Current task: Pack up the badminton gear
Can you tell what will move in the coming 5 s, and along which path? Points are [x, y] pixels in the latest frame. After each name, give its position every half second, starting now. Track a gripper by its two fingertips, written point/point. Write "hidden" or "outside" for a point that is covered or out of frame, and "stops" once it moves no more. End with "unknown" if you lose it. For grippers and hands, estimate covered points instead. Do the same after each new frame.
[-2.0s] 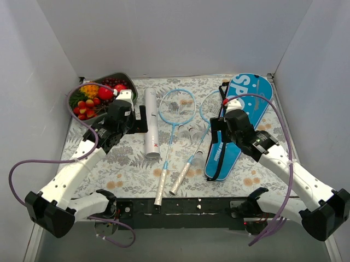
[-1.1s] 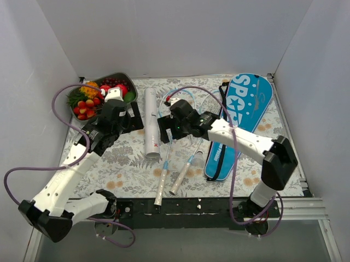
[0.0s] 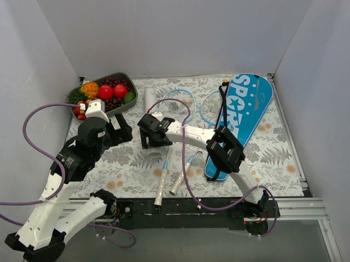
white shuttlecock tube: [152, 123] [153, 123] [155, 121] [162, 113] [161, 141] [154, 167] [148, 173] [145, 175] [144, 179] [146, 181] [149, 179]
robot's left gripper: [109, 133]/[131, 127] [109, 134]/[131, 129] [109, 132]/[132, 128] [108, 129]/[131, 125] [123, 126]/[144, 131] [150, 141]/[159, 161] [164, 157]/[166, 179] [170, 165]/[171, 187] [173, 166]/[173, 188] [175, 168]/[175, 186] [176, 173]/[175, 181]
robot's right gripper: [147, 147]/[164, 145] [150, 148]/[162, 146] [154, 146]/[166, 143] [166, 136]/[179, 131] [182, 161]/[190, 150] [189, 181]/[192, 169] [190, 188]/[190, 174] [188, 186]/[187, 172] [187, 182]/[186, 168] [187, 182]/[186, 168] [185, 178]/[184, 164]

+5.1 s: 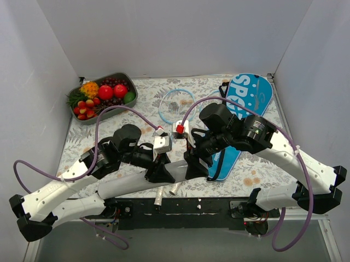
white shuttlecock tube: [150, 179] [152, 166] [149, 162] [147, 165] [148, 164] stops
robot's left gripper: [175, 172]/[175, 179] [175, 152]/[177, 160] [167, 145]/[172, 152] [161, 149]/[166, 155] [162, 144]/[167, 151] [162, 146]/[167, 153] stops
robot's right gripper: [185, 177]/[184, 163] [180, 143]/[187, 129] [196, 114]/[207, 107] [201, 124]/[212, 119] [213, 127]/[222, 126] [216, 131]/[222, 131] [218, 132]/[220, 132] [218, 133]/[219, 133] [218, 133]/[218, 133] [221, 130]/[221, 130] [210, 160]/[210, 160]

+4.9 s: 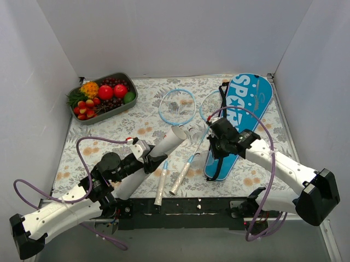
white shuttlecock: [198, 159] hidden hidden hidden hidden hidden hidden hidden hidden [212, 112] [209, 126]
robot's right gripper: [213, 155]/[213, 155] [205, 179]/[205, 179] [200, 181]/[204, 179] [195, 177]/[202, 172] [200, 169]/[207, 160] [196, 168]/[201, 158] [198, 168]/[203, 159] [201, 156]/[201, 156] [203, 138]/[203, 138] [216, 109]/[216, 109] [213, 125]/[213, 125]

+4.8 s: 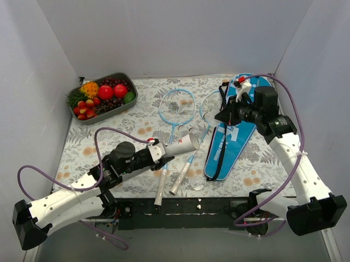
white shuttlecock tube: [151, 160] [147, 164] [147, 164] [146, 165] stops
white shuttlecock: [211, 119] [206, 138] [201, 148] [191, 147] [183, 146] hidden hidden hidden hidden hidden hidden
robot's left gripper: [171, 148]/[174, 157] [164, 152]/[168, 161] [164, 153]/[167, 162] [163, 154]/[166, 162] [162, 154]/[166, 162] [161, 155]/[164, 163] [159, 157]/[163, 165] [161, 154]/[164, 163] stops
robot's right gripper: [215, 116]/[215, 116] [210, 136]/[210, 136] [204, 145]/[204, 145] [194, 144]/[194, 144] [181, 147]/[181, 147] [171, 154]/[171, 154] [173, 152]/[179, 148] [197, 129]/[205, 125] [197, 138]/[206, 139] [193, 131]/[200, 137] [193, 130]/[195, 132]

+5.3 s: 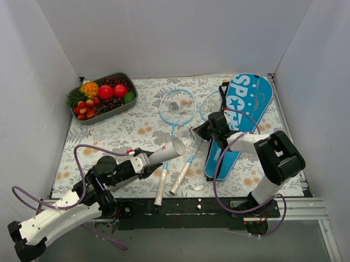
white shuttlecock: [196, 134] [210, 112] [206, 125] [203, 140] [196, 143] [187, 147] hidden hidden hidden hidden hidden
robot's left gripper: [159, 154]/[163, 162] [162, 156]/[165, 164] [165, 157]/[168, 165] [165, 157]/[168, 165] [165, 156]/[168, 164] [164, 156]/[168, 164] [164, 157]/[167, 165] [160, 161]/[163, 169] [162, 156]/[165, 165] stops
robot's right gripper: [195, 129]/[195, 129] [210, 109]/[210, 109] [204, 131]/[204, 131] [206, 142]/[206, 142] [200, 145]/[200, 145] [188, 150]/[188, 150] [175, 157]/[175, 157] [171, 161]/[172, 157] [190, 130]/[194, 125] [192, 136]/[198, 137] [183, 135]/[190, 139]

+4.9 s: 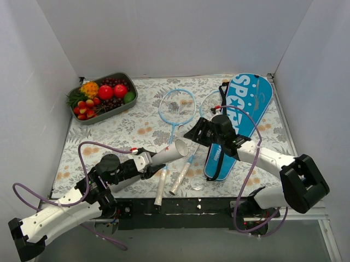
white shuttlecock: [183, 132] [183, 132] [183, 132] [185, 132] [191, 127] [202, 113] [205, 134] [202, 145] [194, 149] [188, 151] hidden
robot's left gripper: [162, 155]/[166, 164] [162, 156]/[165, 164] [161, 156]/[165, 164] [161, 156]/[165, 164] [161, 156]/[165, 164] [164, 157]/[167, 166] [168, 160]/[170, 169] [168, 160]/[170, 169] [167, 160]/[170, 169] [167, 160]/[169, 169] [164, 162]/[167, 170]
robot's right gripper: [185, 135]/[192, 138] [179, 134]/[185, 139] [176, 126]/[181, 131] [182, 127]/[185, 130] [190, 122]/[190, 122] [201, 115]/[201, 115] [207, 135]/[207, 135] [206, 148]/[206, 148] [196, 152]/[196, 152] [181, 160]/[181, 160] [172, 163]/[172, 163]

